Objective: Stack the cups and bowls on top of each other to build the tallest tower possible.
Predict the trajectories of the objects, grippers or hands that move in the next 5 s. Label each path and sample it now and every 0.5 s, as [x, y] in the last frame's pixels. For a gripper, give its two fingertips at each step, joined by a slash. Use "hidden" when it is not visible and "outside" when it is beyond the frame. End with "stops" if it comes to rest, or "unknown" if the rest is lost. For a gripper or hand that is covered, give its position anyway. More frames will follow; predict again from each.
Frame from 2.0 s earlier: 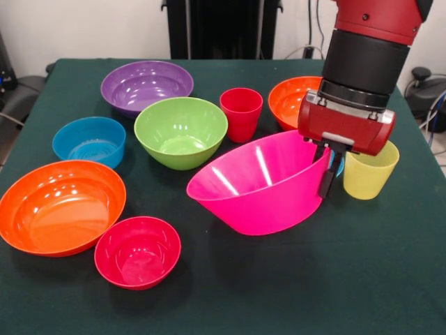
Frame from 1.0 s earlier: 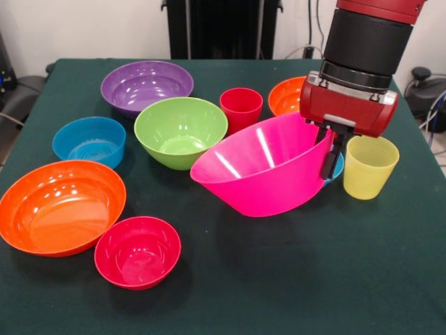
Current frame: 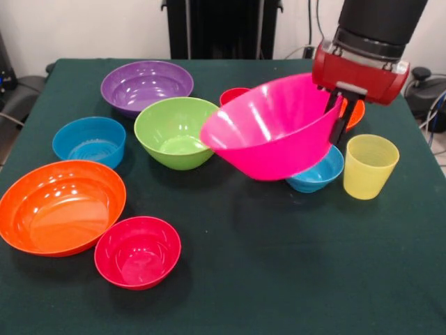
large pink bowl: [272, 126] [299, 78] [301, 63] [283, 66] [283, 68] [284, 67] [241, 60] [200, 56] [178, 57] [167, 59] [167, 65]
gripper: [333, 137]/[333, 137] [362, 90]/[362, 90] [365, 78]/[365, 78] [336, 88]/[336, 88] [337, 91]/[337, 91] [336, 89]/[336, 89] [286, 84]/[286, 84] [243, 82]/[243, 82] [224, 84]/[224, 84] [216, 87]/[216, 87] [215, 92]/[215, 92]

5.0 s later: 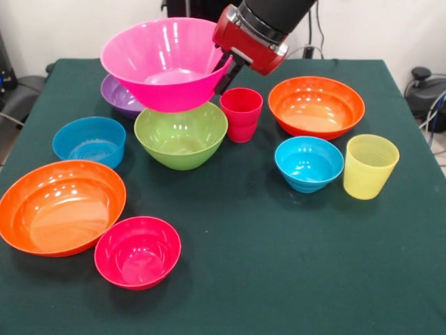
large pink bowl: [167, 65] [166, 69] [166, 76] [169, 81] [172, 87] [174, 91] [175, 92] [176, 93] [177, 96] [177, 99] [177, 107]
gripper: [215, 93]/[215, 93] [213, 99]/[213, 99] [213, 106]/[213, 106] [216, 111]/[216, 111] [218, 118]/[218, 118] [221, 120]/[221, 120] [223, 120]/[223, 120] [223, 120]/[223, 120] [224, 124]/[224, 124] [224, 124]/[224, 124] [234, 131]/[213, 118]

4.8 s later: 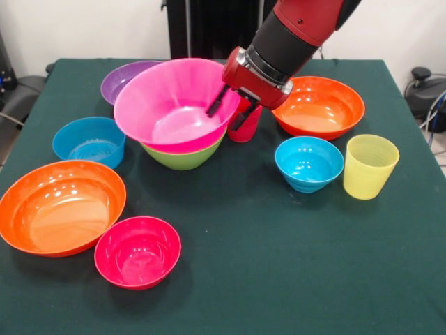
gripper: [228, 127]/[218, 121] [234, 131]/[213, 118] [233, 131]/[213, 118] [230, 132]/[208, 119] [227, 136]/[204, 123] [235, 136]/[210, 123] [245, 142]/[219, 129] [255, 148]/[229, 137] [263, 151]/[236, 141] [275, 154]/[248, 144] [289, 156]/[262, 146]

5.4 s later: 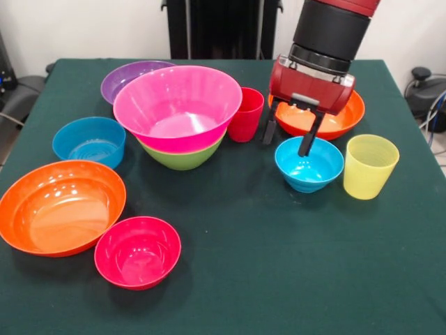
gripper: [301, 154]/[273, 145] [311, 152]/[282, 142] [327, 151]/[297, 142] [341, 153]/[312, 145] [347, 142]/[319, 135] [350, 129]/[322, 123] [358, 123]/[330, 117] [367, 123]/[339, 118] [379, 120]/[351, 116] [379, 105]/[353, 100] [358, 90]/[333, 83]

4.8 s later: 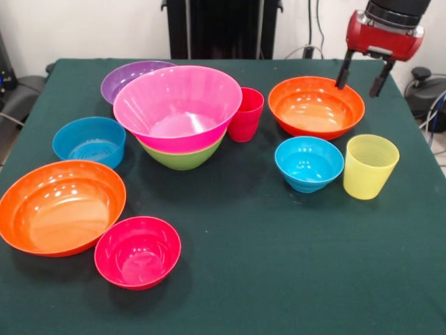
gripper: [373, 97]/[348, 91] [343, 89]/[319, 81] [321, 88]/[297, 78] [313, 91]/[289, 81] [322, 105]/[297, 97] [338, 109]/[313, 103] [347, 110]/[322, 104] [350, 116]/[325, 110] [351, 119]/[327, 113] [360, 127]/[334, 121] [368, 148]/[340, 142]

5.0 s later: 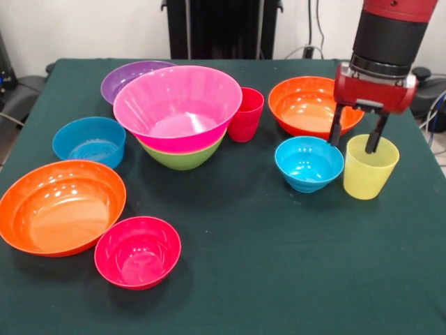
gripper: [368, 151]/[340, 145] [357, 162]/[330, 155] [344, 162]/[317, 155] [324, 160]/[298, 153] [331, 151]/[305, 142] [346, 149]/[322, 137] [313, 157]/[294, 143] [283, 158]/[266, 143] [273, 169]/[259, 153] [284, 178]/[270, 162] [281, 184]/[266, 167]

